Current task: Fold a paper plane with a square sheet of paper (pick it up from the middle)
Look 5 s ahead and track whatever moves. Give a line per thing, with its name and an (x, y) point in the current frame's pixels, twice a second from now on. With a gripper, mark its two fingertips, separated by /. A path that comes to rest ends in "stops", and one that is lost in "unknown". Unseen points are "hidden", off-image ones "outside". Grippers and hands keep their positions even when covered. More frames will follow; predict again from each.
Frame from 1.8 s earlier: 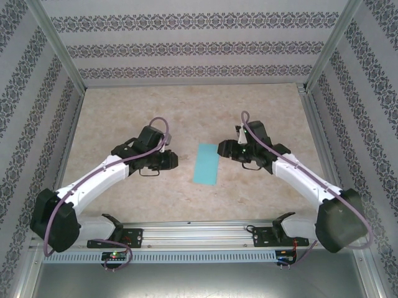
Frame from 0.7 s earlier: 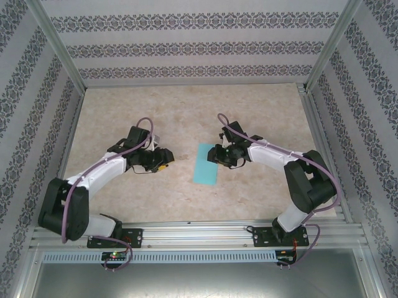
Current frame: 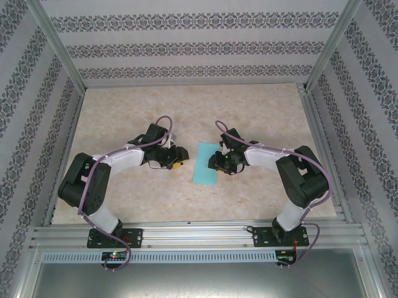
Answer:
light blue folded paper: (206, 163) (206, 163) (206, 163) (206, 163) (206, 163) (206, 162) (204, 156) (196, 138) (189, 156) (187, 166) (187, 166)
robot's left gripper: (183, 163)/(189, 159) (191, 164)/(198, 160) (192, 172)/(200, 169) (194, 172)/(201, 169) (197, 169)/(203, 166) (200, 163)/(201, 163) (195, 158)/(196, 158) (188, 133)/(188, 133) (185, 163)/(186, 163) (183, 165)/(183, 165) (182, 165)/(183, 165)
robot's right gripper: (211, 167)/(217, 170) (210, 168)/(216, 170) (210, 167)/(216, 170) (210, 168)/(216, 170) (210, 167)/(216, 170) (210, 166)/(217, 170) (221, 160)/(231, 166) (226, 151)/(240, 159) (218, 154)/(233, 162) (178, 181)/(194, 175) (167, 183)/(183, 176)

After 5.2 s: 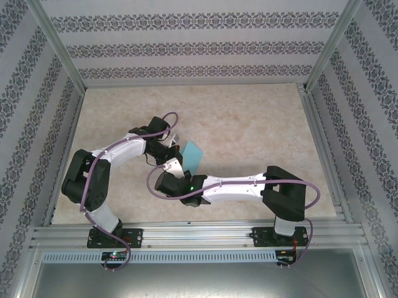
robot's left gripper: (182, 165)/(183, 165) (182, 165)/(183, 165) (182, 165)/(182, 165) (167, 161)/(176, 159) (169, 177)/(172, 176) (175, 182)/(176, 182) stops
robot's right gripper: (169, 183)/(182, 176) (174, 180)/(180, 178) (180, 177)/(180, 177) (183, 178)/(184, 178) (184, 174)/(184, 174) (189, 172)/(189, 172) (191, 173)/(192, 173) (192, 171)/(193, 171) stops

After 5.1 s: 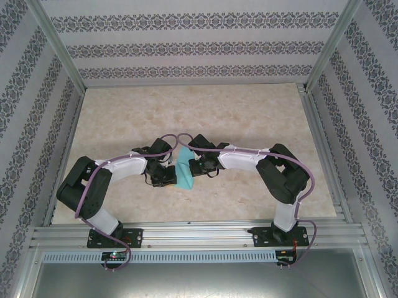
robot's left gripper: (174, 184)/(175, 184) (174, 184)/(175, 184) (174, 184)/(175, 184) (174, 184)/(175, 184) (174, 184)/(175, 184) (174, 184)/(175, 184) (174, 184)/(175, 183) (178, 165)/(179, 164) (184, 165)/(184, 165) (184, 170)/(185, 170) (185, 169)/(186, 169)
robot's right gripper: (194, 171)/(195, 171) (195, 171)/(195, 171) (194, 170)/(195, 170) (196, 171)/(197, 171) (195, 170)/(196, 170) (195, 172)/(196, 171) (195, 172)/(196, 171) (195, 171)/(196, 171) (195, 171)/(196, 171) (195, 172)/(196, 171) (191, 165)/(200, 164)

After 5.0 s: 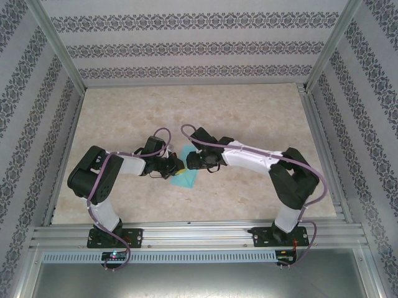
robot's right gripper: (191, 165)/(200, 164) (181, 176)/(181, 177) (183, 181)/(184, 181) (183, 182)/(185, 182) (183, 178)/(185, 178) (185, 182)/(187, 183) (186, 184)/(186, 185) (187, 187)/(188, 188) (189, 187)/(189, 187) (186, 184)/(186, 184) (185, 185)/(185, 185)

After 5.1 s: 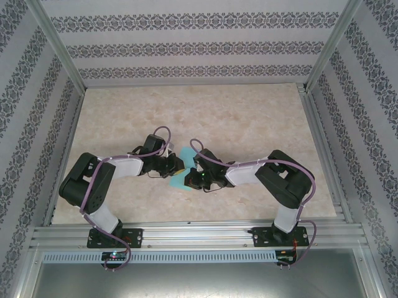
robot's left gripper: (184, 170)/(186, 169) (185, 170)/(186, 170) (179, 163)/(180, 163) (175, 155)/(176, 155) (181, 174)/(181, 174) (181, 173)/(181, 173) (181, 173)/(181, 173) (181, 173)/(181, 173) (181, 173)/(181, 172) (180, 173)/(181, 172) (183, 169)/(185, 168)
robot's right gripper: (186, 185)/(186, 185) (186, 185)/(186, 185) (186, 185)/(186, 185) (186, 185)/(186, 185) (186, 185)/(186, 185) (184, 181)/(184, 181) (184, 181)/(184, 181) (192, 189)/(193, 189) (185, 177)/(186, 177) (187, 183)/(188, 183) (188, 183)/(188, 183)

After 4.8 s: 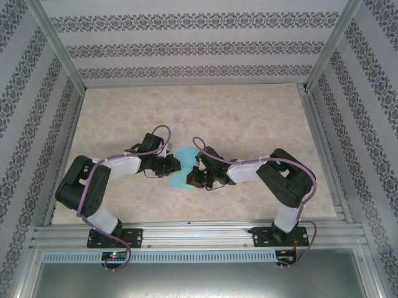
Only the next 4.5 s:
robot's left gripper: (179, 170)/(181, 169) (184, 173)/(185, 173) (182, 169)/(182, 169) (174, 163)/(175, 162) (181, 165)/(183, 164) (181, 170)/(182, 170) stops
robot's right gripper: (188, 183)/(188, 183) (188, 184)/(188, 184) (188, 184)/(188, 184) (188, 184)/(188, 184) (188, 184)/(188, 184) (188, 184)/(188, 184) (182, 176)/(182, 176) (184, 181)/(185, 181) (193, 190)/(195, 191) (192, 176)/(198, 178)

